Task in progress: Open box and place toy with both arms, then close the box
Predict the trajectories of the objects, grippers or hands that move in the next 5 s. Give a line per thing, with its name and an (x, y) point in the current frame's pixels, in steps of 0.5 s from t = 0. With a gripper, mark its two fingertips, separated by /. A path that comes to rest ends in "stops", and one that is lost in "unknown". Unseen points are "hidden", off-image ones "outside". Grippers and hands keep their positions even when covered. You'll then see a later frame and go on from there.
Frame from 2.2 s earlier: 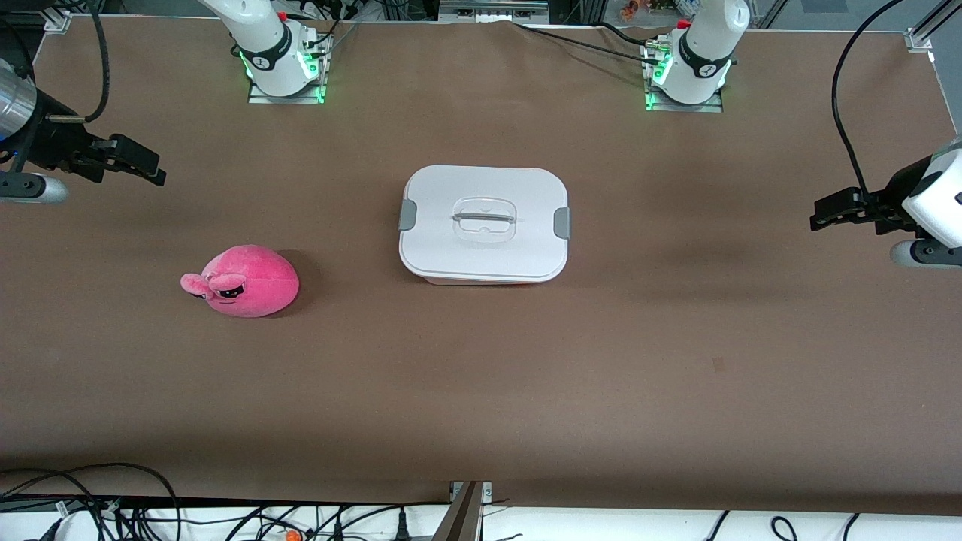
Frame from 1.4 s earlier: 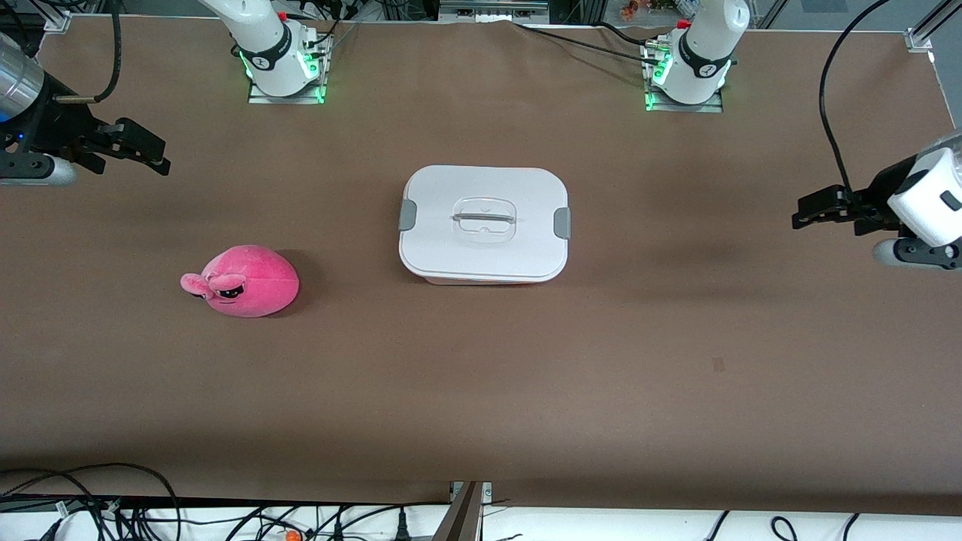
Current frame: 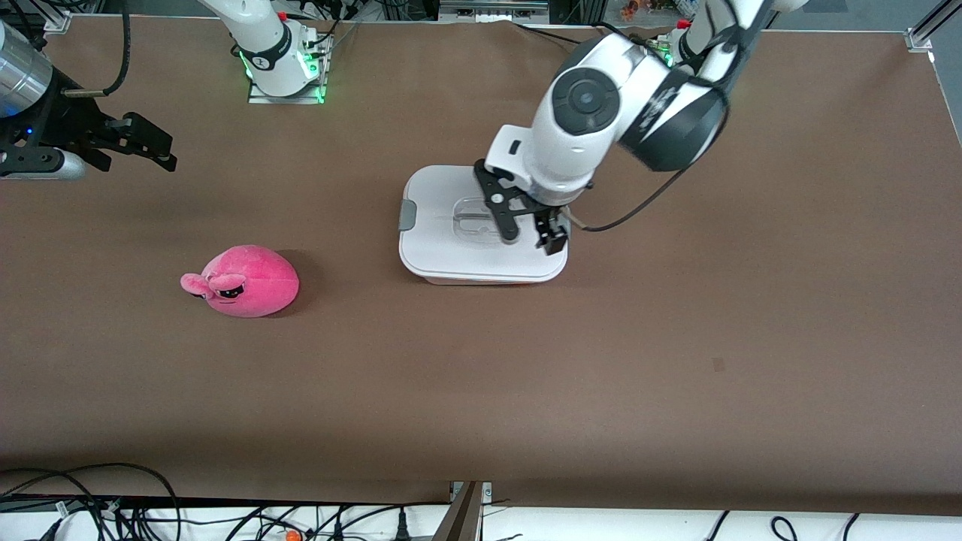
white box lid with handle: (484, 222) (484, 222) (484, 222) (484, 222) (484, 223) (486, 225) (522, 224) (649, 247) (776, 269) (839, 281) (836, 280)
robot's left gripper: (522, 196)/(543, 241) (500, 194)/(507, 237) (500, 208)/(506, 249) (492, 204)/(494, 239) (492, 213)/(492, 231) (490, 218)/(490, 221) (509, 207)/(510, 211) (700, 263)/(702, 266) (847, 263)/(850, 266) (861, 260)/(865, 263) (862, 258)/(865, 262)
robot's right gripper: (111, 166)/(171, 166) (111, 166)/(171, 166) (108, 164)/(168, 165) (108, 165)/(169, 165) (111, 167)/(171, 167) (111, 169)/(171, 169) (117, 183)/(175, 183) (113, 211)/(168, 212) (161, 241)/(208, 243) (184, 259)/(227, 261) (195, 269)/(237, 272)

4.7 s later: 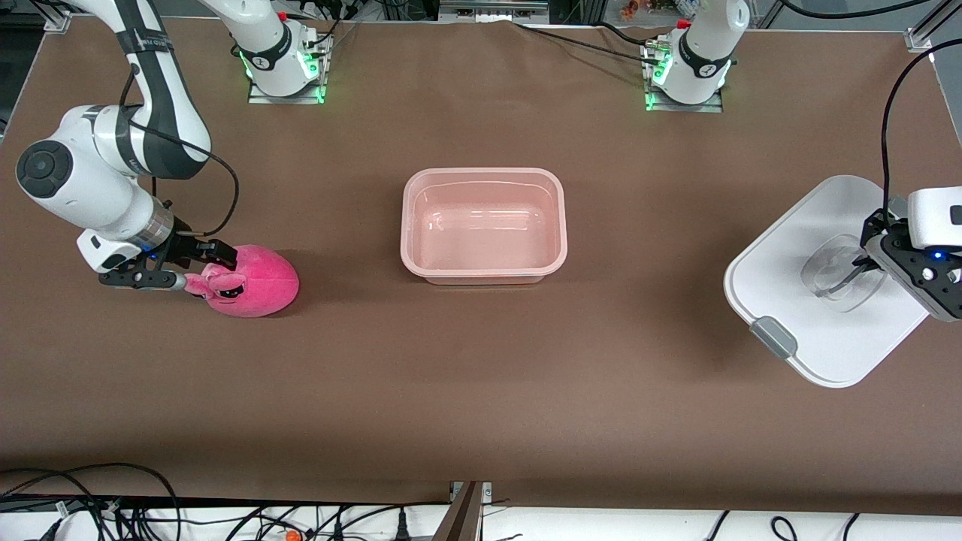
pink plush toy: (243, 281) (243, 281) (245, 282) (255, 281) (260, 259) (322, 235) (359, 223) (395, 210) (426, 204) (445, 208) (454, 219)
robot's right gripper: (188, 264)/(231, 266) (202, 273)/(243, 276) (216, 277)/(240, 278) (235, 276)/(240, 276) (230, 256)/(234, 255) (300, 231)/(304, 230) (369, 181)/(373, 178) (428, 176)/(431, 173) (437, 191)/(439, 188) (458, 191)/(459, 188) (465, 206)/(466, 203)

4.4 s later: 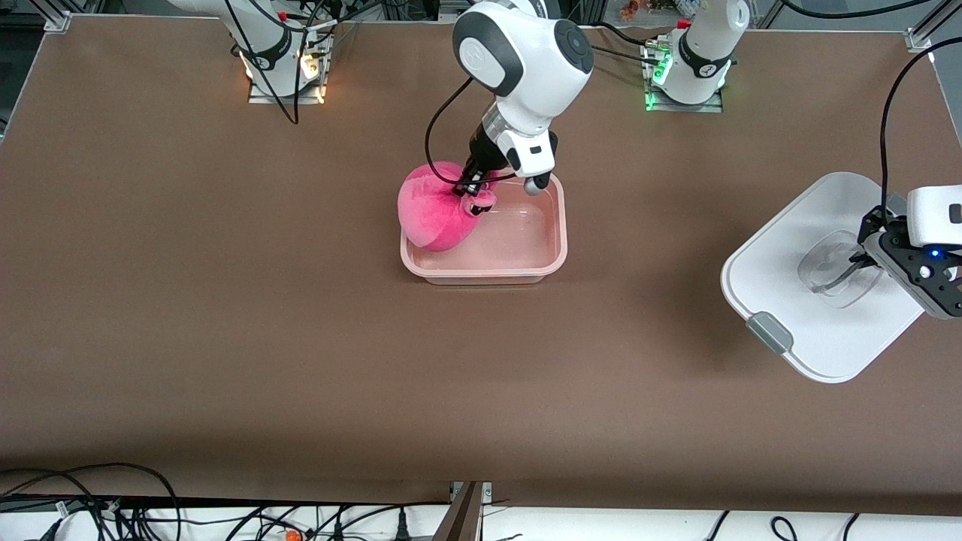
white box lid with handle: (833, 277) (833, 277) (833, 277) (815, 274) (745, 262) (675, 250) (578, 217) (492, 213) (478, 212) stops
pink plush toy: (443, 206) (452, 217) (461, 228) (469, 236) (477, 236) (485, 236) (489, 236) hidden hidden hidden hidden
robot's left gripper: (856, 256)/(859, 259) (856, 256)/(859, 259) (856, 256)/(859, 259) (856, 256)/(859, 259) (832, 255)/(835, 258) (719, 246)/(720, 250) (582, 201)/(583, 205) (493, 204)/(493, 207) (484, 201)/(484, 204) (490, 203)/(490, 206) (492, 205)/(492, 208)
robot's right gripper: (457, 192)/(458, 189) (464, 202)/(465, 199) (469, 221)/(470, 218) (483, 243)/(488, 228) (471, 224)/(501, 196) (344, 236)/(398, 209) (190, 189)/(250, 176) (128, 164)/(188, 160) (130, 160)/(189, 157) stops

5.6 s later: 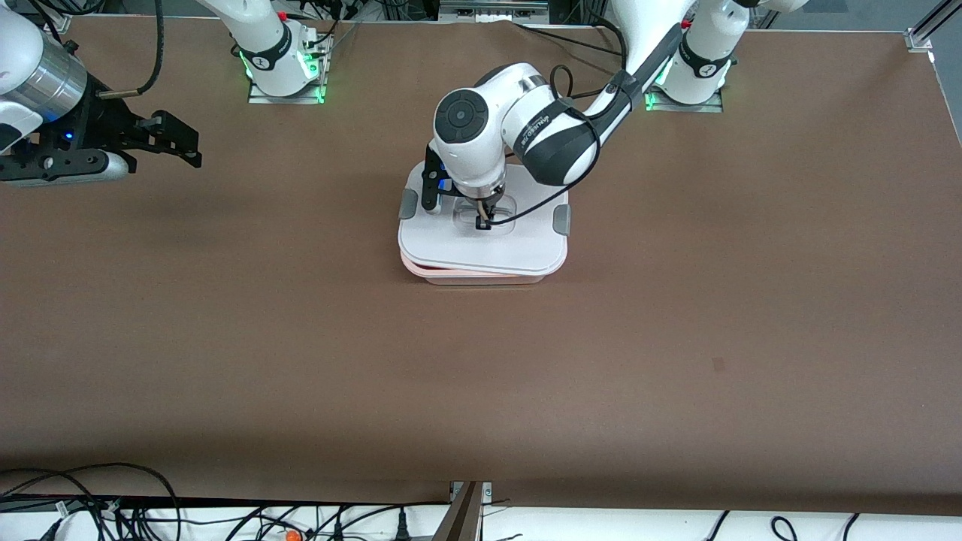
robot's left gripper: (491, 209)/(491, 212) (491, 210)/(491, 213) (496, 216)/(496, 219) (481, 200)/(481, 203) (490, 212)/(490, 215) (491, 215)/(491, 218) (489, 210)/(490, 220) (488, 196)/(492, 234) (596, 242)/(625, 287) (764, 276)/(824, 310) (819, 237)/(881, 240)
robot's right gripper: (137, 167)/(197, 162) (140, 170)/(199, 166) (141, 171)/(200, 167) (142, 172)/(201, 167) (146, 176)/(204, 171) (145, 177)/(204, 172) (145, 177)/(204, 172) (150, 177)/(209, 172) stops

